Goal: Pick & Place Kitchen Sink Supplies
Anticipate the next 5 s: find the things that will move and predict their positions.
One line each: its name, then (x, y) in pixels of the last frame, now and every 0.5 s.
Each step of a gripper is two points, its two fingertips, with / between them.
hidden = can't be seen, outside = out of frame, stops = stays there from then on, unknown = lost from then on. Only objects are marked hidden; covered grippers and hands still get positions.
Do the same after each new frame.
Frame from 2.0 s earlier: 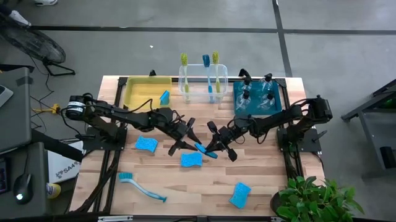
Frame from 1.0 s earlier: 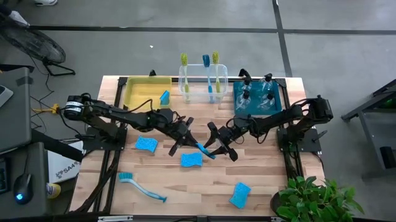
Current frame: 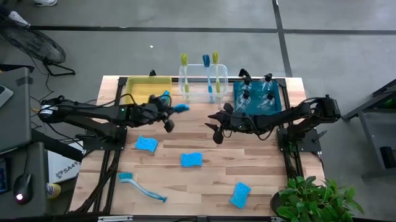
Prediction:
blue sponge: (179, 109) (163, 91) (163, 91) (162, 92) (162, 93) stops
robot's left gripper: (177, 108)/(177, 108) (160, 90)/(160, 90) (154, 87)/(154, 87) (158, 91)/(159, 91) (157, 94)/(158, 94) (160, 96)/(160, 96) (160, 95)/(164, 96) (161, 92)/(166, 93) (168, 98)/(172, 101) (173, 114)/(177, 118) (173, 123)/(176, 128)
robot's right gripper: (205, 124)/(207, 117) (205, 125)/(208, 119) (205, 125)/(208, 119) (205, 126)/(208, 120) (205, 126)/(208, 120) (205, 127)/(208, 121) (205, 127)/(208, 121) (206, 127)/(208, 121) (206, 133)/(208, 127) (212, 153)/(213, 147) (235, 177)/(235, 171)

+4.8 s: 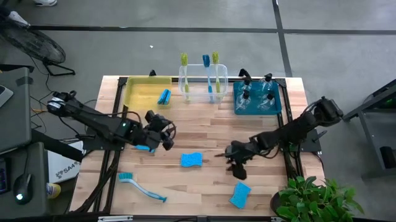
blue sponge: (240, 195) (240, 195) (240, 195) (240, 196) (239, 196) (239, 195) (232, 184) (224, 168) (219, 152) (214, 139) (213, 138)
robot's left gripper: (173, 121)/(176, 126) (173, 124)/(176, 128) (173, 125)/(176, 129) (172, 125)/(176, 129) (172, 125)/(176, 129) (173, 125)/(176, 130) (173, 125)/(176, 130) (179, 130)/(182, 135) (194, 133)/(196, 138) (202, 132)/(203, 141) (204, 124)/(207, 135)
robot's right gripper: (225, 169)/(225, 163) (242, 185)/(242, 179) (240, 185)/(241, 179) (241, 188)/(242, 182) (239, 189)/(239, 184) (240, 187)/(240, 186) (232, 178)/(232, 178) (222, 158)/(222, 157) (214, 144)/(214, 144) (214, 132)/(214, 132) (211, 132)/(211, 132)

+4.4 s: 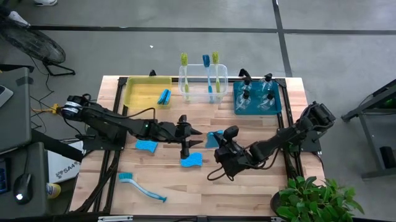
blue sponge: (215, 139) (213, 138) (212, 137) (211, 137) (211, 137) (211, 138) (210, 138) (206, 133) (193, 119) (173, 104) (156, 94)
robot's left gripper: (202, 133)/(203, 140) (202, 125)/(205, 136) (205, 126)/(208, 137) (206, 129)/(208, 135) (207, 131)/(207, 134) (207, 132)/(207, 133) (207, 133)/(207, 134) (205, 127)/(205, 128) (196, 116)/(196, 116) (170, 101)/(170, 101) (150, 93)/(151, 93)
robot's right gripper: (214, 134)/(214, 134) (212, 131)/(212, 131) (210, 131)/(210, 131) (210, 132)/(210, 132) (210, 132)/(210, 132) (210, 132)/(210, 132) (209, 134)/(211, 129) (213, 135)/(217, 127) stops

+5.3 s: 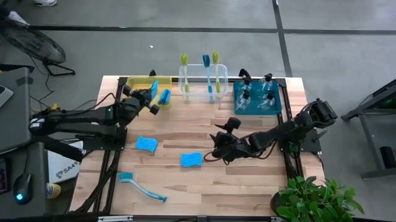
blue sponge: (153, 90) (153, 91) (153, 92) (153, 92) (155, 93) (157, 94) (158, 95) stops
robot's left gripper: (151, 88)/(151, 89) (151, 83)/(151, 84) (150, 88)/(151, 88) (150, 90)/(150, 90) (152, 89)/(153, 89) (156, 92)/(156, 92) (158, 93)/(158, 94) (158, 95)/(162, 98) (157, 94)/(162, 98) (157, 92)/(162, 97) (164, 102)/(166, 108)

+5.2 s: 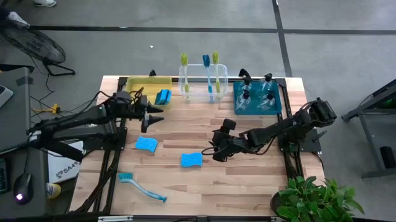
blue dish brush: (140, 187) (140, 187) (140, 187) (140, 187) (140, 187) (140, 187) (150, 178) (161, 169) (175, 148) (189, 124) (189, 86)
robot's left gripper: (163, 111)/(164, 117) (155, 139)/(154, 147) (148, 162)/(147, 171) (139, 177)/(137, 186) (134, 179)/(133, 187) (133, 179)/(132, 186) (139, 183)/(139, 186) (160, 173)/(159, 176) (170, 146)/(171, 148) (188, 128)/(189, 130) (179, 91)/(180, 93)
robot's right gripper: (209, 141)/(212, 132) (211, 145)/(214, 136) (212, 146)/(214, 137) (212, 147)/(214, 137) (212, 147)/(214, 137) (212, 147)/(214, 137) (212, 147)/(214, 137) (212, 147)/(214, 137) (202, 151)/(204, 142) (199, 153)/(201, 143) (210, 150)/(213, 141)

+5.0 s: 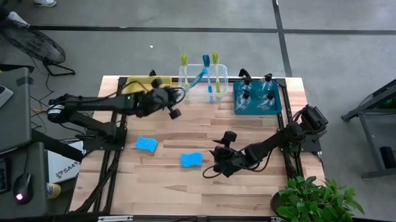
blue dish brush: (189, 86) (184, 75) (189, 70) (191, 73) (192, 75) (194, 78) stops
robot's left gripper: (179, 91)/(180, 93) (175, 72)/(176, 74) (183, 65)/(181, 67) (182, 59)/(180, 60) (187, 67)/(185, 67) (194, 70)/(192, 70) (195, 72)/(193, 72) (200, 73)/(193, 73) (203, 67)/(197, 68) (195, 56)/(193, 62) (184, 76)/(185, 85)

